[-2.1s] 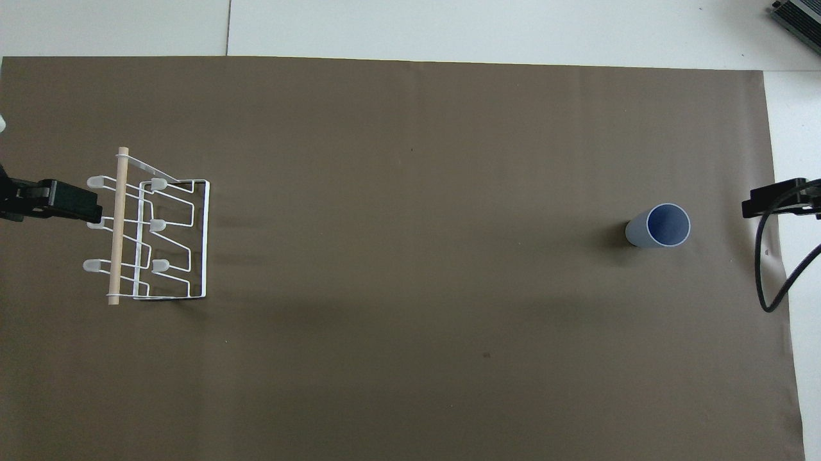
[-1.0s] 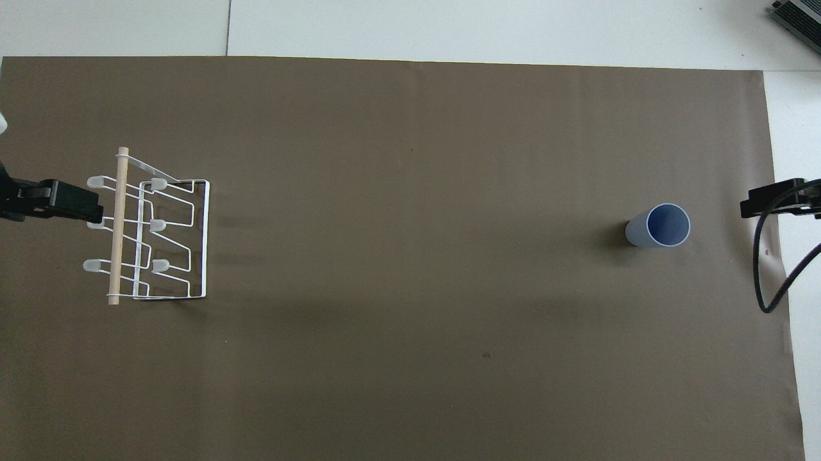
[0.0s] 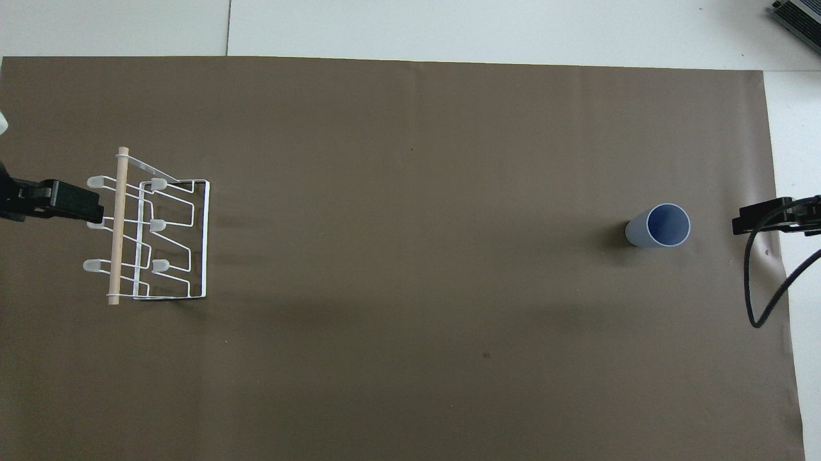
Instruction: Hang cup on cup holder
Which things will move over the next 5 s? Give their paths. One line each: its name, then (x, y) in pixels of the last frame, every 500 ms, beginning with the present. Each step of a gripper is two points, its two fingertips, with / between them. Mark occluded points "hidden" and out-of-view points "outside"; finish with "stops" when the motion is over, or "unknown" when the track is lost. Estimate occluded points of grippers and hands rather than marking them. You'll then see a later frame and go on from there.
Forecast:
blue cup: (658, 227) (658, 227) (658, 227) (658, 227) (658, 227) (658, 227) (657, 229) (655, 231) (655, 242) (657, 240) (672, 214)
robot's right gripper: (794, 226)/(729, 224) (757, 228)/(698, 228) (718, 233)/(665, 233) (687, 219)/(638, 220) (684, 219)/(634, 221) (664, 228)/(616, 230) (656, 241)/(614, 242) (646, 241)/(622, 243) (639, 241)/(636, 241) (641, 232)/(638, 232) (659, 209)/(656, 209)

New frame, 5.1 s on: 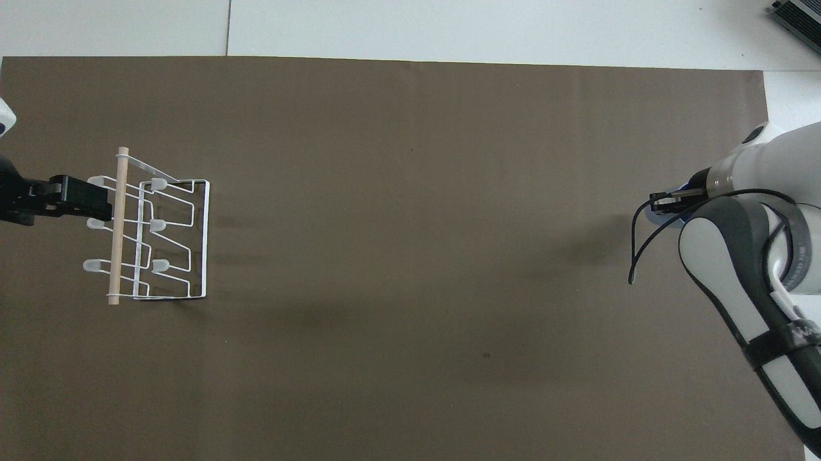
blue cup: (675, 209) (692, 205) (691, 206) (626, 209) (589, 210) (516, 223) (423, 243) (397, 246) (350, 250) stops
robot's left gripper: (104, 211)/(31, 217) (125, 201)/(65, 227) (159, 191)/(110, 235) (211, 199)/(189, 264) (260, 202)/(252, 277) (272, 170)/(291, 244) (326, 199)/(342, 272) (342, 214)/(358, 286) (335, 215)/(353, 286) (339, 220)/(351, 278) (338, 227)/(347, 284)
robot's right gripper: (663, 206)/(660, 207) (698, 202)/(695, 202) (658, 215)/(655, 215) (606, 209)/(604, 209) (560, 210)/(558, 210) (487, 234)/(485, 234) (413, 245)/(411, 245) (367, 246)/(364, 246) (330, 248)/(327, 247) (331, 249)/(328, 249) (338, 245)/(327, 243)

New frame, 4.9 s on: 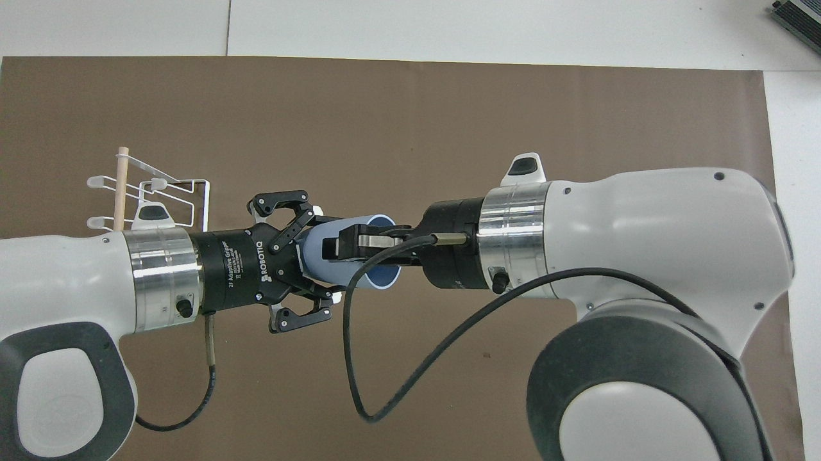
blue cup: (350, 251) (345, 264) (308, 267) (252, 258) (202, 245) (155, 204) (144, 184) (145, 180) stops
robot's left gripper: (338, 222)/(349, 279) (333, 230)/(341, 285) (289, 232)/(290, 283) (234, 220)/(225, 268) (187, 203)/(163, 247) (140, 159)/(109, 197) (127, 141)/(95, 177) (132, 139)/(100, 173) (132, 142)/(100, 175) (134, 143)/(103, 176) (127, 139)/(97, 173)
robot's right gripper: (331, 250)/(327, 250) (371, 237)/(329, 224) (388, 238)/(334, 222) (448, 218)/(387, 233) (546, 210)/(486, 244) (685, 202)/(618, 224) (757, 232)/(687, 243) (796, 241)/(725, 242) (808, 236)/(738, 237) stops

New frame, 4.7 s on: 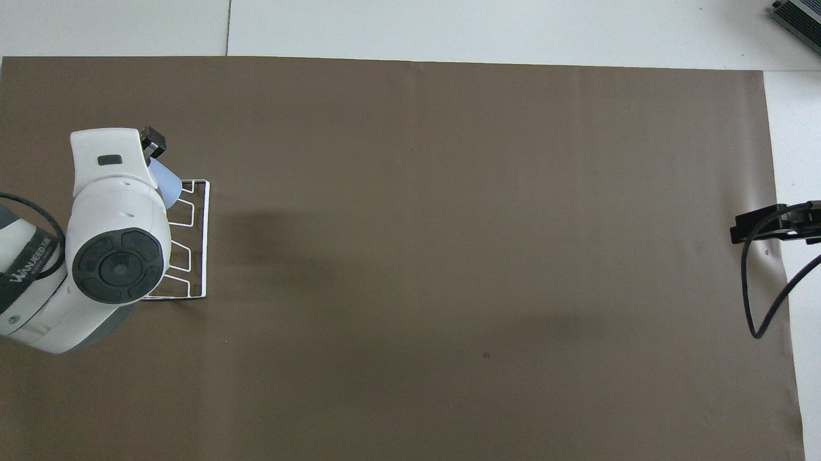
blue cup: (151, 183) (144, 173) (150, 173) (158, 181) (172, 190) (180, 193) stops
robot's left gripper: (133, 142)/(103, 176) (123, 132)/(91, 166) (131, 133)/(99, 166) (140, 144)/(109, 175) (133, 135)/(95, 174) (132, 125)/(93, 166) (140, 116)/(101, 158) (131, 117)/(77, 150) (119, 174)/(48, 189) (94, 213)/(18, 214) (99, 212)/(25, 216)

